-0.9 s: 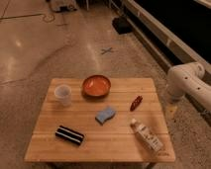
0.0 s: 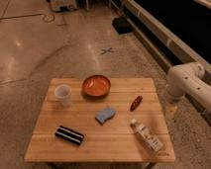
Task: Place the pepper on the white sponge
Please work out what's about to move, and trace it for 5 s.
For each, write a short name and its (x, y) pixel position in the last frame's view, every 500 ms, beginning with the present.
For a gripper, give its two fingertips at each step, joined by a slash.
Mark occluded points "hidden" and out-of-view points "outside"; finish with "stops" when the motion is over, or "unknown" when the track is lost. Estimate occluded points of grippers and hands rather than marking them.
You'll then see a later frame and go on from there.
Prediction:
dark red pepper: (136, 103) (136, 103) (136, 103) (136, 103) (136, 103) (136, 103) (136, 103) (135, 104) (134, 104) (132, 102) (129, 104)
robot's right gripper: (165, 116)/(160, 95) (165, 116)/(160, 95) (158, 113)/(153, 93) (145, 108)/(141, 90) (138, 106)/(134, 89) (137, 107)/(134, 91) (136, 108)/(134, 92) (135, 107)/(134, 97) (134, 104)/(134, 100) (131, 102)/(131, 100) (129, 103)/(128, 101)

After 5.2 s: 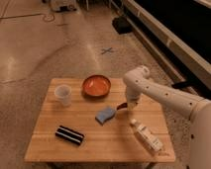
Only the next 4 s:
dark red pepper: (127, 105) (122, 110) (116, 114) (109, 117) (106, 115) (106, 112) (107, 111) (111, 116) (116, 125)
robot's right gripper: (126, 108)/(125, 105) (120, 112)/(119, 109) (114, 115)/(113, 112) (108, 118)/(107, 115) (103, 118)/(102, 115) (106, 111)/(105, 108) (112, 116)/(107, 105) (112, 119)/(107, 106) (109, 118)/(105, 110)

